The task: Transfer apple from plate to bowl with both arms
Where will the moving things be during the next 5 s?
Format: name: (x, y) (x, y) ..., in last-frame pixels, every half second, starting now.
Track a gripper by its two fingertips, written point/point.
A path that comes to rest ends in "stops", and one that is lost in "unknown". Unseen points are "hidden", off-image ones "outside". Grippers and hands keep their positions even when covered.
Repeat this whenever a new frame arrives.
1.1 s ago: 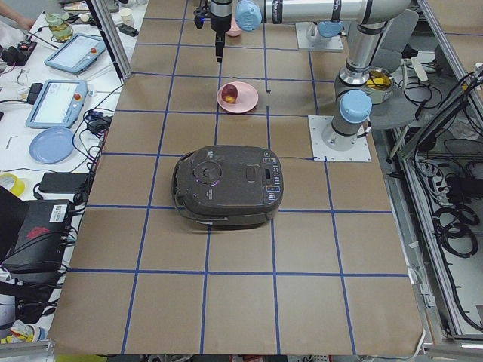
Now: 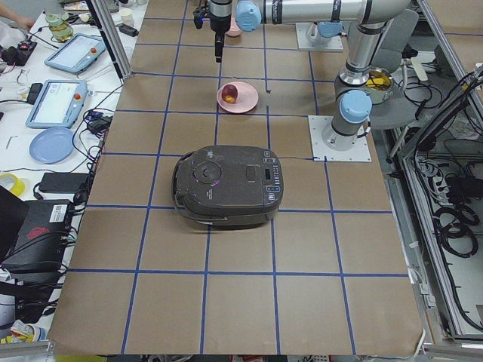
robot's left gripper: (219, 64)/(220, 50) (218, 65)/(219, 51) (218, 65)/(219, 51) (219, 65)/(220, 51) (219, 65)/(220, 52) (219, 66)/(221, 52) (220, 67)/(221, 53) (222, 69)/(223, 56) (225, 74)/(227, 61) (229, 83)/(230, 70) (227, 93)/(229, 80)
robot's right gripper: outside outside outside outside outside outside outside (226, 6)/outside (230, 21)/(230, 16) (231, 21)/(231, 21) (226, 18)/(226, 18)

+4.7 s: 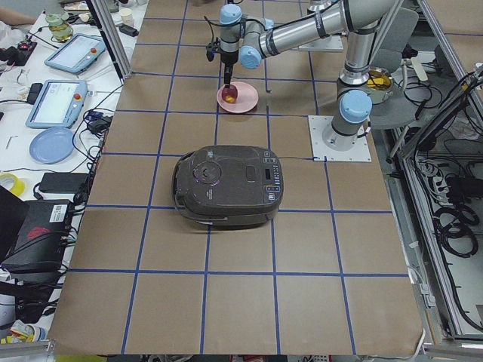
red apple: (229, 94) (229, 94) (229, 93) (229, 92) (227, 82) (224, 67) (225, 58) (231, 55) stops
small pink bowl: hidden hidden (222, 40) hidden hidden hidden (232, 57) stops
robot's left gripper: (228, 88)/(229, 75) (226, 97)/(228, 84) (226, 101)/(228, 89) (226, 99)/(228, 90) (224, 92)/(225, 82) (220, 74)/(218, 63) (225, 57)/(222, 47) (232, 57)/(228, 48) (232, 63)/(228, 53) (223, 56)/(220, 41) (218, 63)/(219, 49)
robot's right gripper: (230, 21)/(230, 20) (223, 21)/(223, 20) (224, 39)/(224, 39) (231, 48)/(231, 47) (221, 38)/(222, 32) outside outside outside stops

